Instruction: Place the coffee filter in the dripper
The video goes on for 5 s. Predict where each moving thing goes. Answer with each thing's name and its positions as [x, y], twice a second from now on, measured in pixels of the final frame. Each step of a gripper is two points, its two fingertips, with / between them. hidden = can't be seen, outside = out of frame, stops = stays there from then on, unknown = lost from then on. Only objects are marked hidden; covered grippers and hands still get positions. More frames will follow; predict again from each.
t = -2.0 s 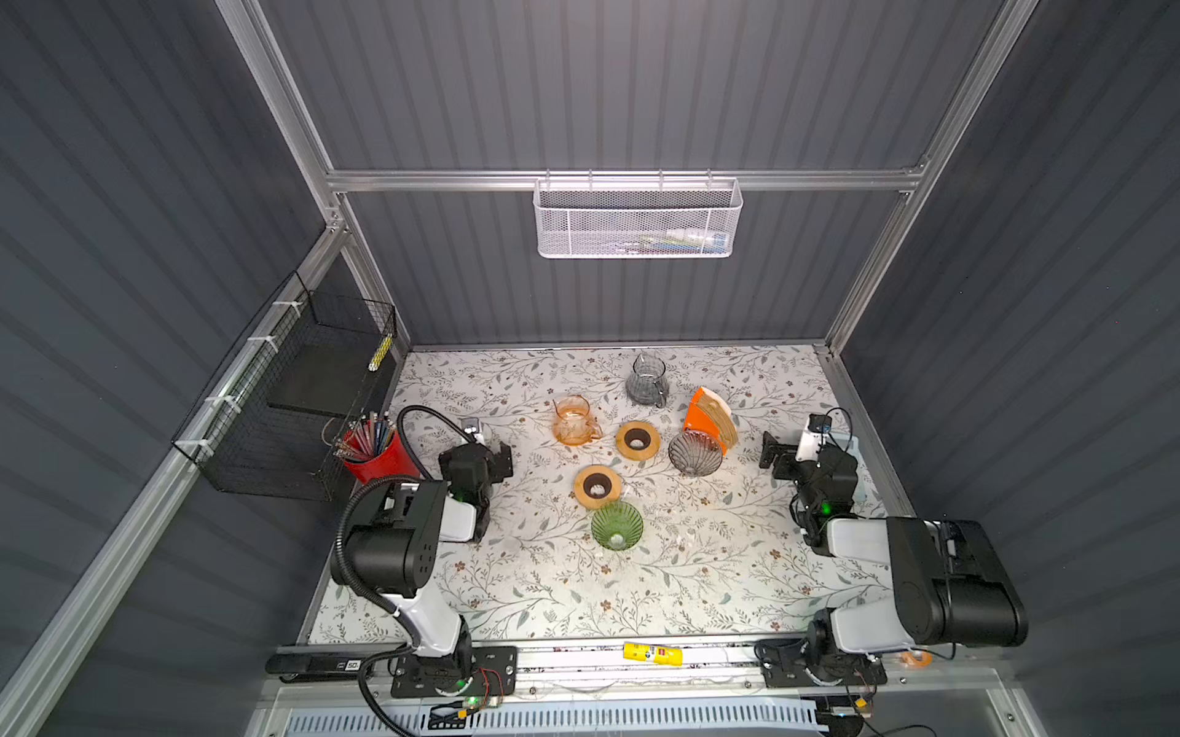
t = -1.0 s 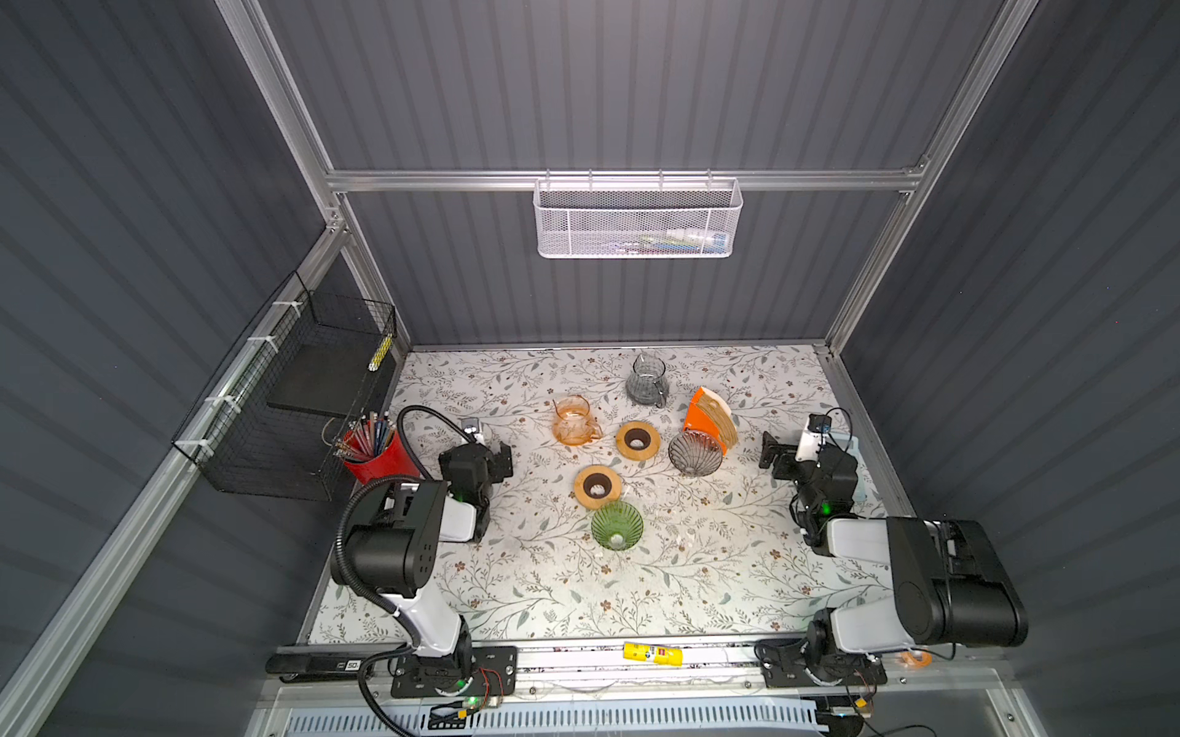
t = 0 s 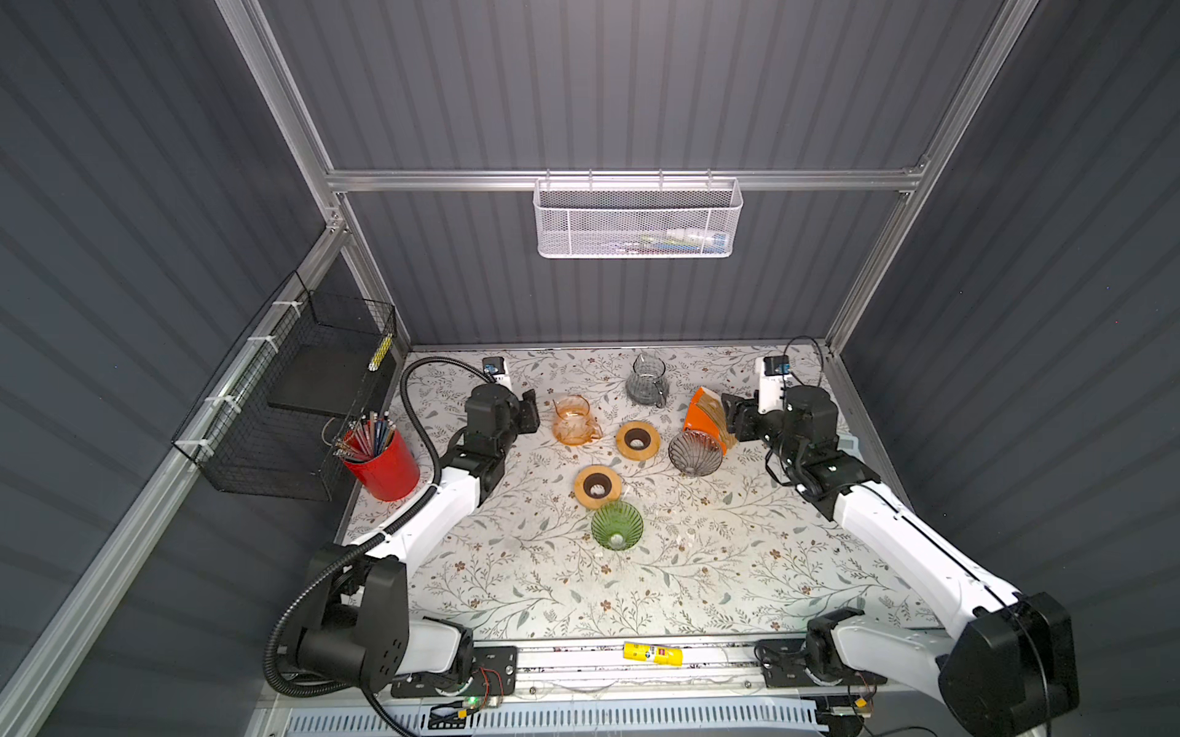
robot's left gripper: [505, 393]/[532, 391] [520, 414]/[544, 411] [526, 415]/[547, 413] [528, 414]/[546, 412] stops
robot's right gripper: [722, 397]/[753, 394] [654, 393]/[675, 387] [645, 395]/[660, 391] [653, 394]/[668, 390] stops

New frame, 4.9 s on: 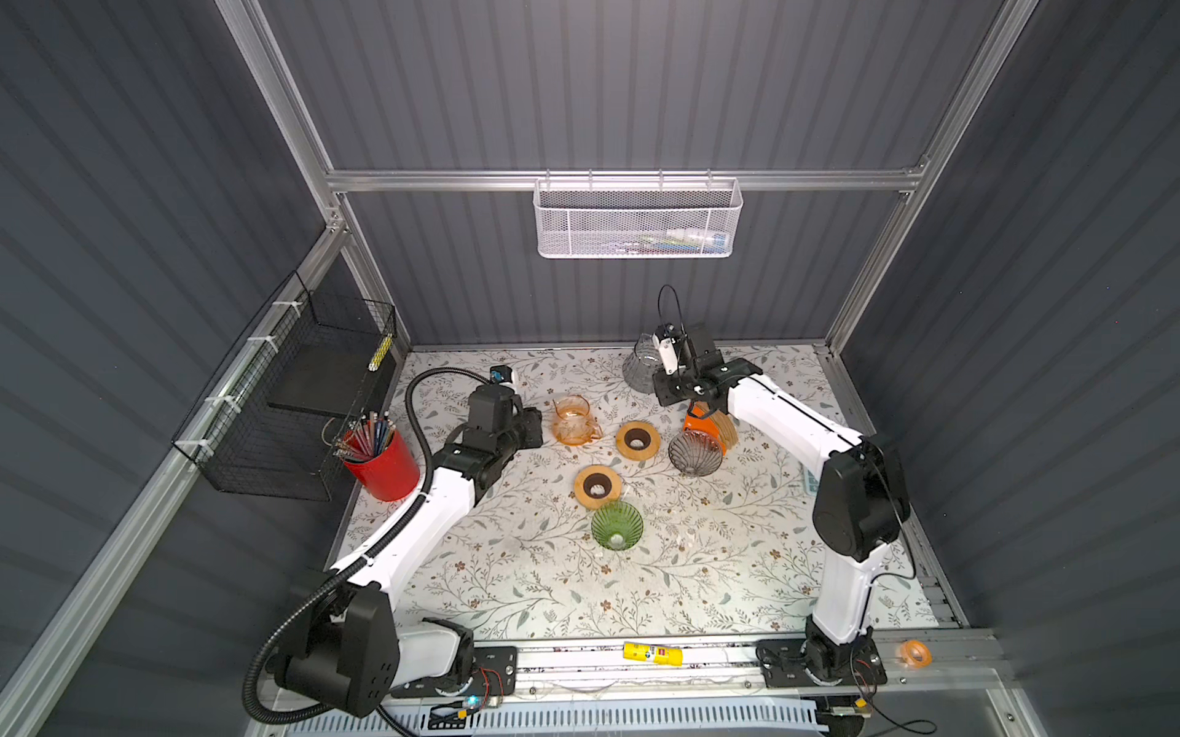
grey glass carafe: [645, 365] [638, 380] [617, 408] [590, 456] [574, 508] [558, 559] [555, 577] stops
robot's left gripper: [520, 414]/[538, 412] [515, 426]/[535, 424] [508, 430]/[526, 425] stops
robot's right gripper: [657, 385]/[663, 383] [654, 403]/[660, 400] [643, 430]/[649, 426] [619, 485]/[624, 479] [606, 545]/[609, 536] [591, 572]/[594, 563] [584, 584]/[587, 575] [583, 586]/[585, 578] [584, 589]/[586, 580] [584, 587]/[586, 578] [583, 584]/[588, 569]

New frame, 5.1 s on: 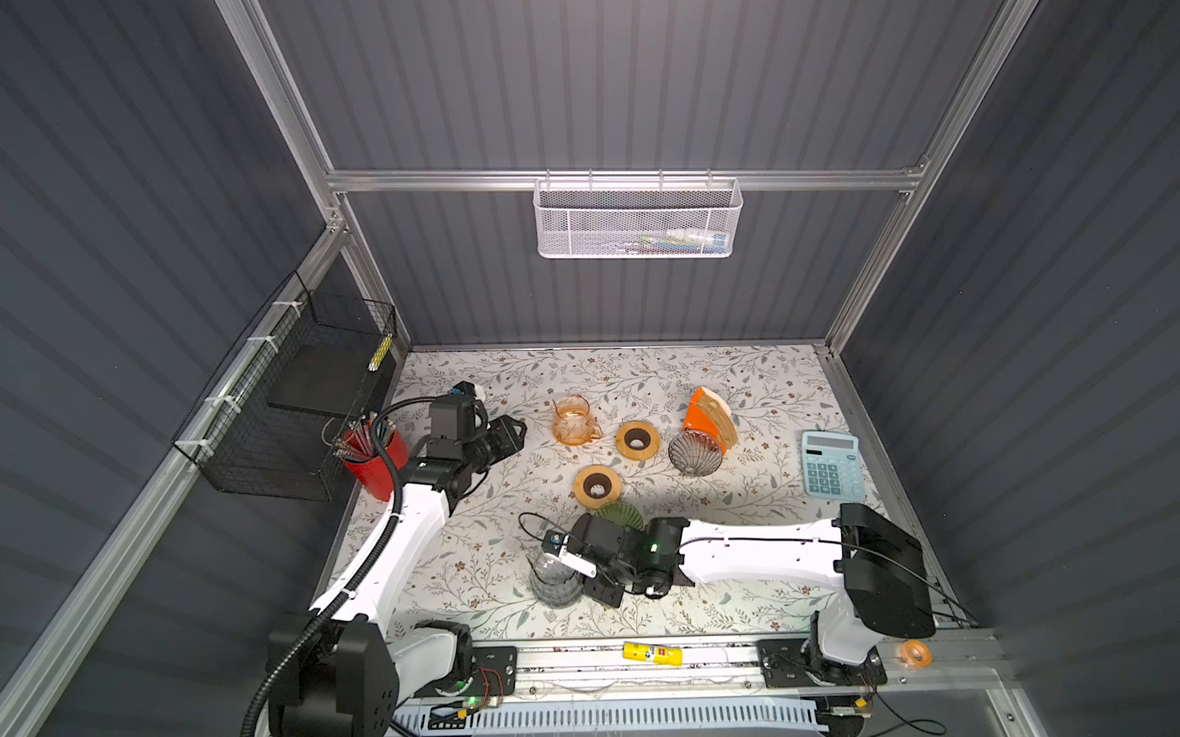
robot's left gripper: [507, 432]/[522, 424] [507, 432]/[523, 424] [511, 436]/[526, 429] [534, 444]/[550, 440] [547, 448]/[564, 446] [538, 449]/[555, 447] [540, 450]/[556, 447] stops
robot's right gripper: [583, 584]/[588, 568] [574, 583]/[581, 563] [575, 544]/[584, 526] [620, 480]/[634, 467] [628, 450]/[646, 441] [614, 442]/[632, 435] stops

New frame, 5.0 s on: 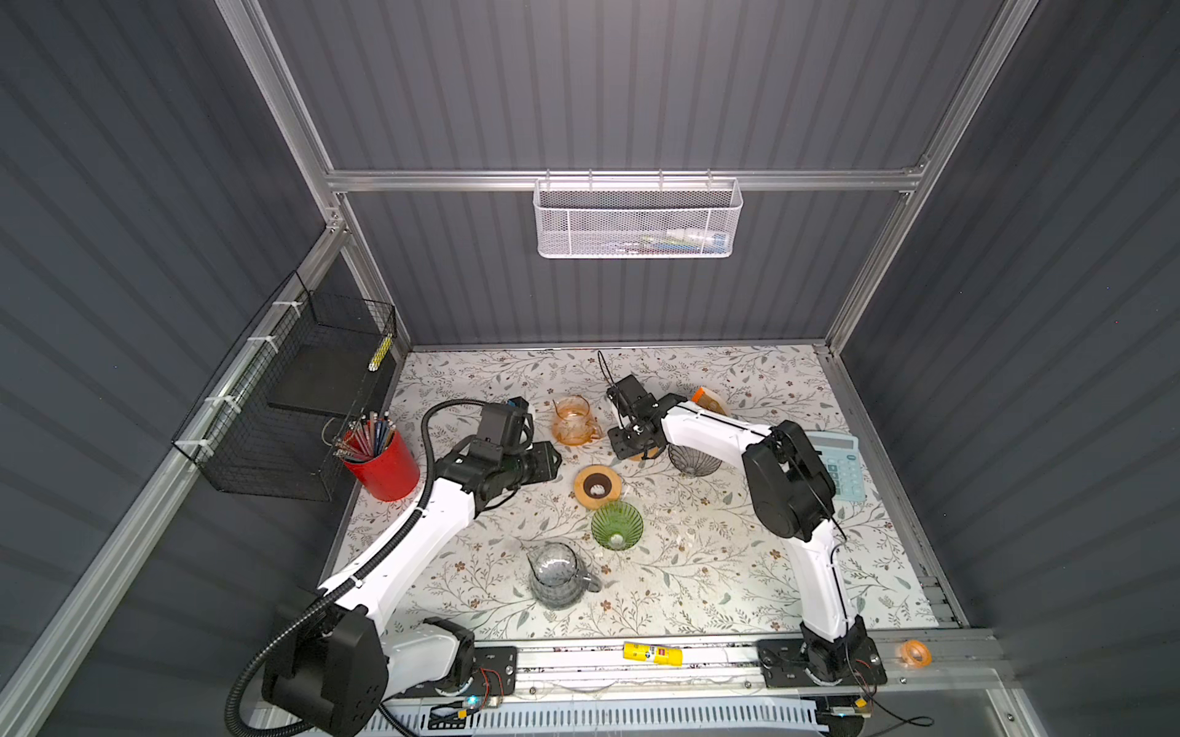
wooden dripper ring: [638, 440] [638, 440] [643, 437] hidden [597, 486] [592, 507] [579, 536] [564, 547] [557, 555] stops
robot's left gripper: [542, 459]/[560, 456] [537, 468]/[556, 465] [535, 469]/[554, 467] [531, 468]/[550, 465] [526, 478]/[545, 474] [508, 477]/[527, 470] [481, 475]/[500, 465] [465, 481]/[483, 469] stops
robot's right gripper: [615, 449]/[630, 443] [616, 450]/[629, 445] [621, 444]/[634, 438] [609, 441]/[622, 434] [593, 470]/[606, 459] [582, 527]/[593, 512] [567, 559]/[576, 542] [551, 568]/[560, 551] [544, 581]/[551, 563] stops

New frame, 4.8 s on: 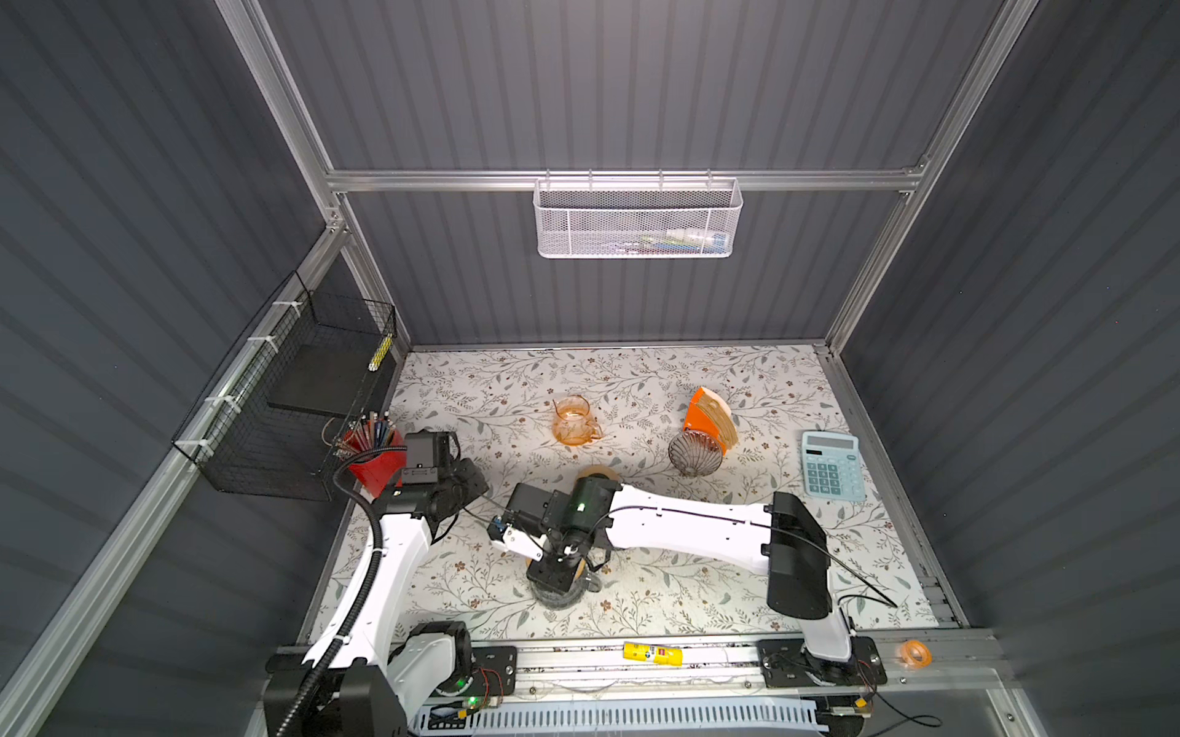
robot's left gripper: [462, 485]/[480, 473] [463, 485]/[480, 473] [462, 485]/[479, 473] [462, 485]/[479, 473] [465, 485]/[482, 473] [474, 452]/[492, 443] [545, 426]/[563, 423] [627, 424]/[647, 425] [652, 440]/[673, 442] [661, 445]/[679, 446] [665, 446]/[680, 446]
robot's right gripper: [540, 589]/[548, 572] [539, 588]/[547, 571] [538, 590]/[547, 569] [537, 590]/[547, 568] [535, 578]/[545, 555] [571, 528]/[587, 511] [636, 481]/[655, 471] [697, 462]/[717, 458] [735, 460]/[756, 462] stops

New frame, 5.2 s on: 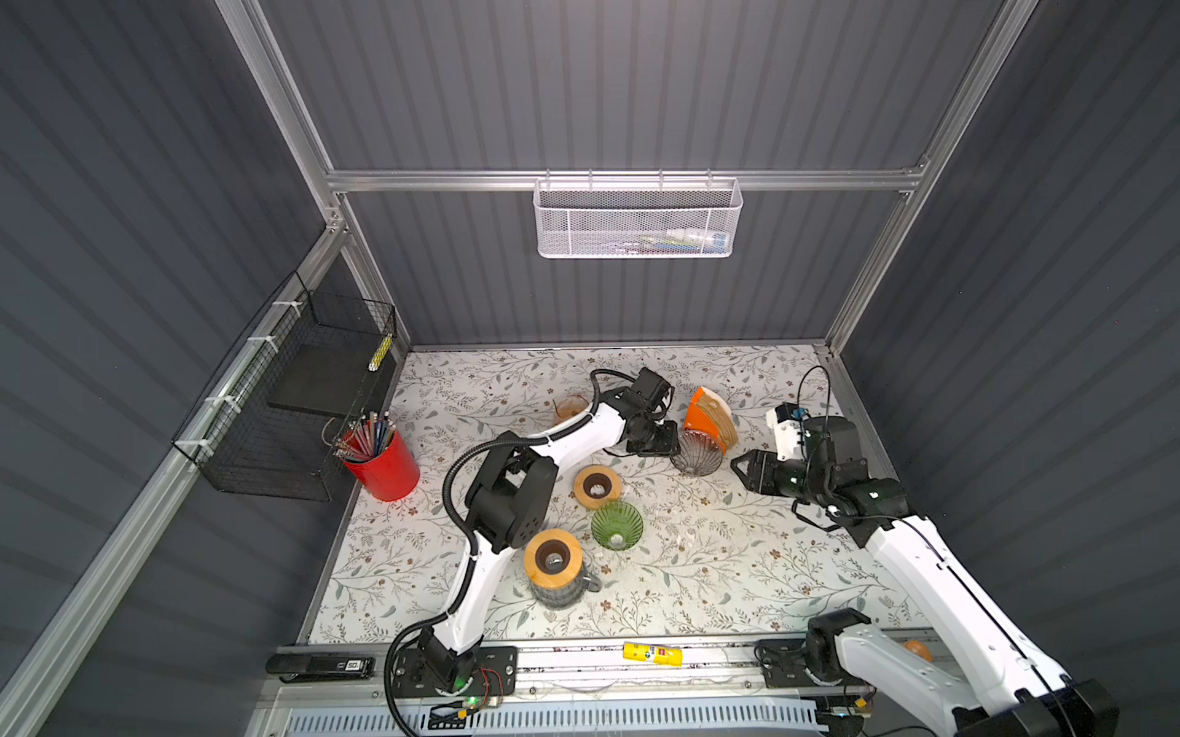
grey ribbed glass dripper: [695, 451] [691, 451] [691, 451] [686, 433] [663, 439] [627, 440] [596, 457] [573, 484] [562, 510] [555, 533] [555, 540]
robot's left gripper: [666, 447]/[681, 447] [676, 446]/[677, 447] [675, 447]/[676, 447] [667, 428]/[669, 428] [641, 431]/[644, 431] [601, 428]/[603, 427] [568, 453]/[570, 453] [548, 484]/[550, 484] [539, 514]/[541, 513] [532, 537]/[535, 536] [532, 542]/[534, 541]
robot's right gripper: [732, 464]/[751, 467] [731, 464]/[751, 467] [731, 464]/[751, 467] [728, 452]/[746, 455] [717, 450]/[736, 451] [699, 429]/[718, 428] [672, 425]/[692, 422] [654, 434]/[673, 428] [629, 437]/[648, 429] [619, 447]/[637, 439] [615, 451]/[633, 442]

